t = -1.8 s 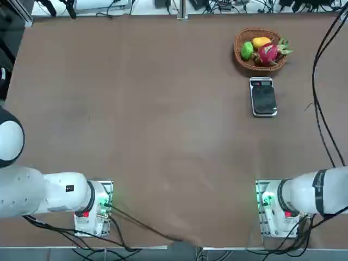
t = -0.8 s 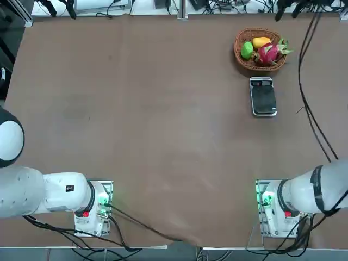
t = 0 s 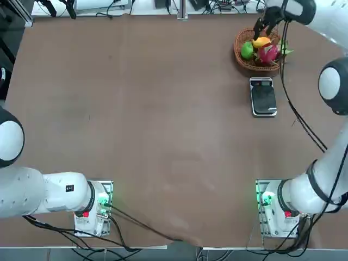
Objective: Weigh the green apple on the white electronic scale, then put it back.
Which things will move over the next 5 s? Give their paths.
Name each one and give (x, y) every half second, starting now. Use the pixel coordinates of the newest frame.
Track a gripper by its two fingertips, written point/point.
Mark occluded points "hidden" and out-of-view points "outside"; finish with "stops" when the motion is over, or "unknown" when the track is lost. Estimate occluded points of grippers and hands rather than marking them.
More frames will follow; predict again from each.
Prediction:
green apple: (247, 50) (247, 50) (247, 50) (247, 51) (247, 51) (247, 50) (252, 45) (260, 50) (266, 70) (267, 86) (266, 92)
right gripper: (254, 40)/(268, 35) (249, 47)/(260, 41) (245, 49)/(257, 44) (241, 52)/(253, 47) (241, 53)/(253, 48) (241, 52)/(253, 48) (245, 47)/(257, 42) (253, 52)/(266, 47) (260, 72)/(272, 67) (260, 87)/(273, 83) (259, 93)/(272, 88)

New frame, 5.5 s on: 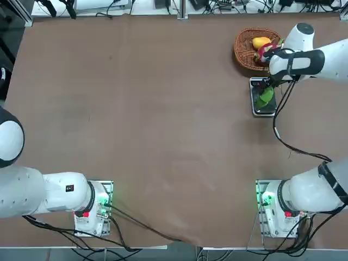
right gripper: (259, 94)/(272, 90) (262, 89)/(275, 85) (272, 67)/(287, 64) (281, 45)/(299, 43) (289, 29)/(308, 28) (290, 27)/(310, 26) (278, 49)/(295, 47) (269, 67)/(283, 69) (265, 78)/(277, 80) (261, 86)/(274, 86) (259, 93)/(272, 91)

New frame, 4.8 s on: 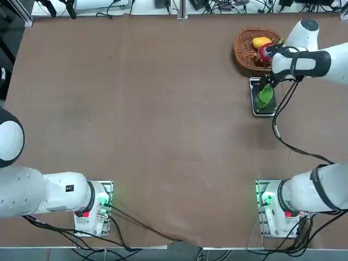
green apple: (266, 94) (266, 94) (266, 94) (266, 83) (262, 61) (252, 47) (247, 48) (246, 51) stops
right gripper: (260, 91)/(272, 90) (259, 96)/(272, 93) (259, 96)/(272, 92) (259, 84)/(272, 81) (255, 62)/(268, 59) (246, 48)/(258, 44) (242, 50)/(253, 45) (241, 51)/(253, 46) (241, 47)/(253, 44) (249, 29)/(263, 26) (266, 16)/(283, 13)

